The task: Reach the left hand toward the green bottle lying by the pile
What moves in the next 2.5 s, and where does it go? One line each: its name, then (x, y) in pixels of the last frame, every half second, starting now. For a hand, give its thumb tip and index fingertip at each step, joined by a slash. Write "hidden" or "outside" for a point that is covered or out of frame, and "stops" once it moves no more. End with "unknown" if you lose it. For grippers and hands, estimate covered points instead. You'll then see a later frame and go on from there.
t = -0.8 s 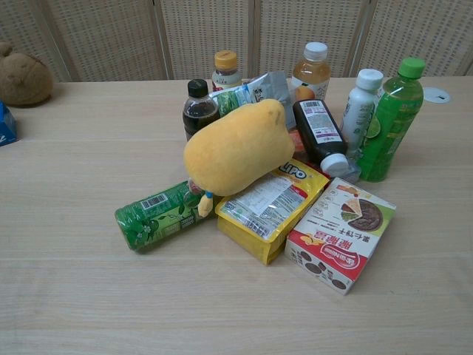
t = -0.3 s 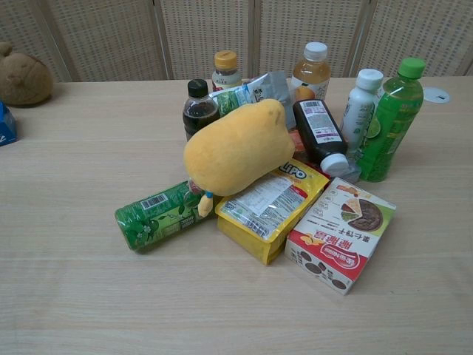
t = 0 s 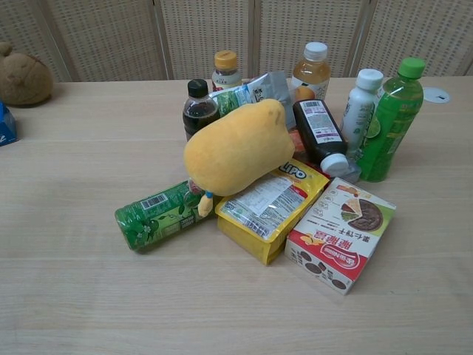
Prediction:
green tea bottle: (176, 210) (176, 210) (176, 210) (176, 209) (174, 196) (171, 183)
yellow plush toy: (239, 149) (239, 149) (239, 149) (239, 149) (247, 142) (256, 136)
silver robot hand: outside (79, 250)/(125, 158) (118, 253)/(153, 166) (140, 251)/(169, 172) (149, 237)/(170, 169) (154, 223)/(169, 164)

